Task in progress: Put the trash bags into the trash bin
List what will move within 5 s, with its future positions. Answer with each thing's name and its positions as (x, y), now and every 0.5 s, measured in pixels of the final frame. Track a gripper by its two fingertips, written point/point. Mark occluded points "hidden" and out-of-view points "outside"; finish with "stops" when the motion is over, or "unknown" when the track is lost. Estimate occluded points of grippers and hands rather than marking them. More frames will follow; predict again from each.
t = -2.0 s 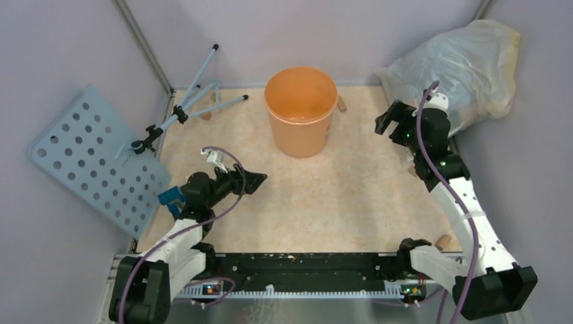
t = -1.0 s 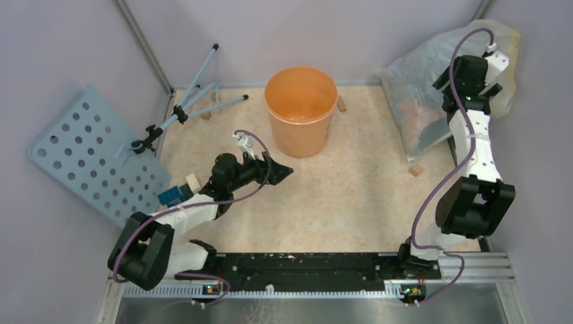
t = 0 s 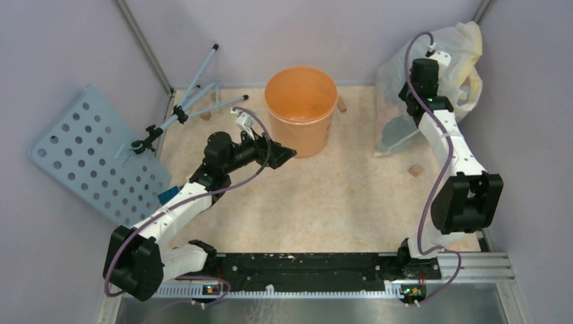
large translucent bag with yellow rim: (428, 85) (439, 92) (443, 94) (443, 94) (443, 94) (443, 94) (443, 94) (443, 94) (442, 94) (425, 98) (423, 109)
robot's left gripper: (282, 145)/(296, 151) (287, 142)/(299, 147) (284, 127)/(292, 111) (308, 146)/(321, 128) (320, 151)/(339, 138) (319, 152)/(341, 140) (325, 150)/(344, 154) (329, 146)/(345, 154) (330, 147)/(345, 154) (341, 151)/(354, 159) (356, 139)/(368, 150)
robot's right gripper: (409, 91)/(410, 91) (387, 90)/(411, 97) (395, 105)/(420, 114) (415, 105)/(443, 117) (414, 106)/(442, 118) (420, 108)/(449, 121) (469, 109)/(499, 131) (473, 112)/(493, 126) (466, 114)/(467, 115) (407, 103)/(407, 103) (406, 99)/(435, 107)

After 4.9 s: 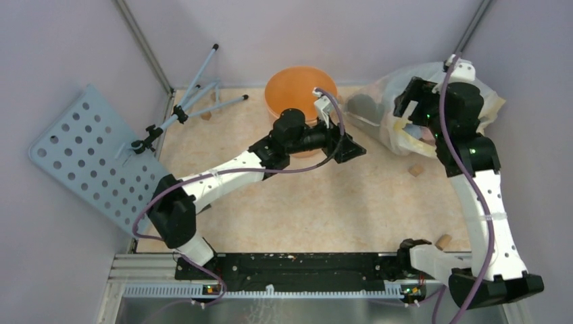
large translucent bag with yellow rim: (422, 108) (431, 114) (427, 113) (425, 111) (423, 117) (422, 120) stops
robot's left gripper: (354, 139)/(366, 150) (383, 140)/(398, 157) (404, 132)/(406, 133) (373, 127)/(373, 127) (377, 127)/(377, 127) (372, 129)/(372, 129) (371, 128)/(371, 128) stops
robot's right gripper: (397, 99)/(426, 105) (417, 127)/(441, 143) (440, 131)/(457, 145) (418, 146)/(426, 150) (396, 141)/(401, 143) (395, 119)/(403, 123) (414, 100)/(431, 107) (396, 126)/(410, 132) (397, 117)/(409, 125) (400, 108)/(417, 119) (406, 105)/(418, 112)

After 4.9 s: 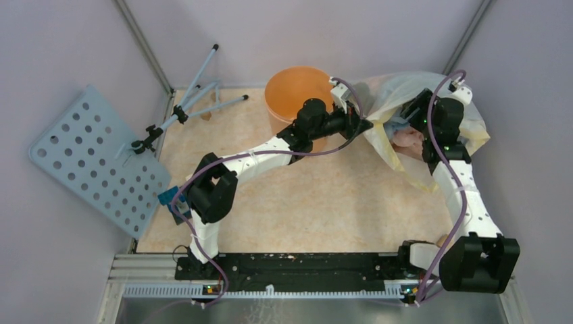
large translucent bag with yellow rim: (422, 122) (418, 124) (416, 126) (416, 126) (416, 126) (415, 127) (407, 133) (398, 140) stops
light blue trash bag: (407, 118) (406, 118) (404, 119) (403, 119) (402, 120) (402, 119) (398, 119) (394, 122) (375, 128) (344, 153) (316, 187)
robot's left gripper: (373, 124)/(373, 124) (371, 122)/(371, 122) (368, 119)/(368, 119) (366, 118)/(366, 118) (366, 118)/(366, 118) (364, 116)/(364, 116) (363, 110)/(363, 110) (360, 100)/(360, 100) (364, 98)/(364, 98) stops
robot's right gripper: (406, 105)/(421, 114) (411, 109)/(411, 109) (413, 111)/(413, 111) (401, 116)/(413, 122) (400, 113)/(413, 121) (410, 115)/(410, 115) (412, 104)/(413, 104) (415, 113)/(415, 113) (395, 96)/(396, 96) (364, 128)/(363, 128) (334, 143)/(349, 139)

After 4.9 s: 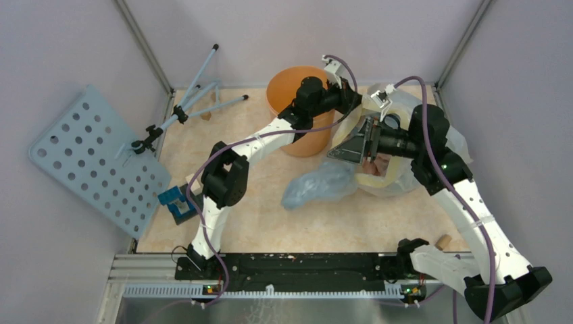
large translucent bag with yellow rim: (398, 142) (397, 143) (396, 143) (395, 143) (395, 142) (395, 131) (400, 109) stops
light blue trash bag: (320, 183) (305, 195) (291, 207) (282, 214) stops
robot's left gripper: (364, 98)/(364, 98) (365, 100)/(365, 100) (359, 105)/(359, 105) (353, 106)/(353, 106) (353, 109)/(353, 109) (363, 116)/(363, 116) (375, 104)/(378, 105) (361, 109)/(372, 115) (338, 115)/(351, 126) (286, 174)/(300, 185) (272, 195)/(287, 205)
robot's right gripper: (328, 152)/(335, 147) (364, 131)/(388, 125) (413, 139)/(440, 140) (425, 179)/(436, 192) (391, 191)/(400, 205) (398, 167)/(403, 181) (408, 135)/(413, 148) (429, 128)/(439, 150) (435, 129)/(453, 148) (387, 162)/(402, 166) (362, 184)/(375, 187)

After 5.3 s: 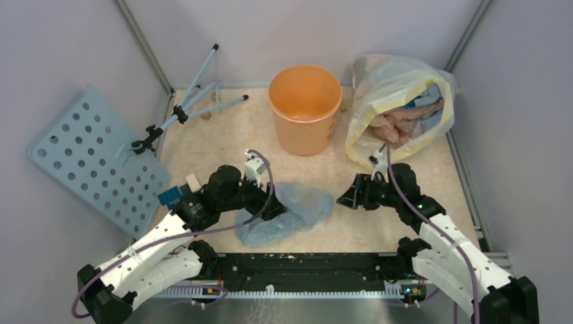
light blue trash bag: (282, 214) (281, 214) (297, 200) (301, 180) (300, 180) (300, 178) (306, 179) (316, 179) (308, 182) (301, 182) (305, 186)
robot's left gripper: (272, 200)/(286, 209) (268, 207)/(286, 216) (265, 209)/(283, 216) (280, 206)/(295, 215) (281, 203)/(300, 218) (288, 196)/(288, 196) (279, 181)/(279, 181) (282, 185)/(282, 185) (287, 185)/(287, 185) (287, 187)/(287, 187) (289, 195)/(289, 195)
robot's right gripper: (337, 200)/(350, 200) (321, 210)/(333, 206) (330, 185)/(331, 185) (330, 173)/(331, 173) (329, 175)/(330, 175) (334, 174)/(334, 174) (347, 169)/(350, 169) (366, 162)/(383, 162) (342, 178)/(362, 174) (338, 174)/(358, 172) (332, 163)/(349, 163)

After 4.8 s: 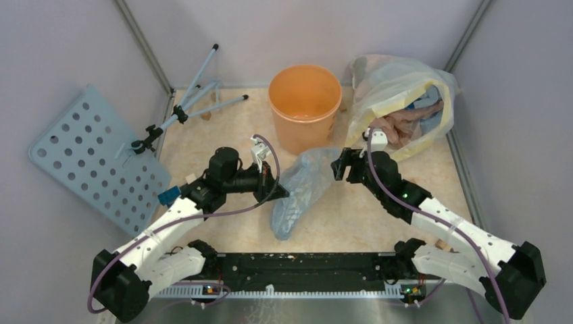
light blue trash bag: (304, 189) (308, 180) (310, 179) (296, 197) (312, 200) (310, 201) (304, 202) (303, 198) (293, 178) (291, 186) (288, 186)
robot's left gripper: (289, 193)/(289, 193) (284, 190)/(284, 190) (279, 183)/(279, 183) (287, 190)/(287, 190) (297, 189)/(297, 189) (293, 192)/(293, 192) (289, 198)/(289, 198) (286, 190)/(286, 190) (272, 168)/(272, 168) (281, 171)/(281, 171) (278, 166)/(278, 166)
robot's right gripper: (332, 163)/(352, 162) (344, 160)/(355, 162) (356, 158)/(377, 160) (338, 170)/(356, 161) (334, 173)/(352, 164) (354, 169)/(370, 171) (344, 184)/(358, 184) (351, 180)/(352, 180) (343, 181)/(351, 181) (319, 192)/(334, 177) (304, 202)/(317, 177)

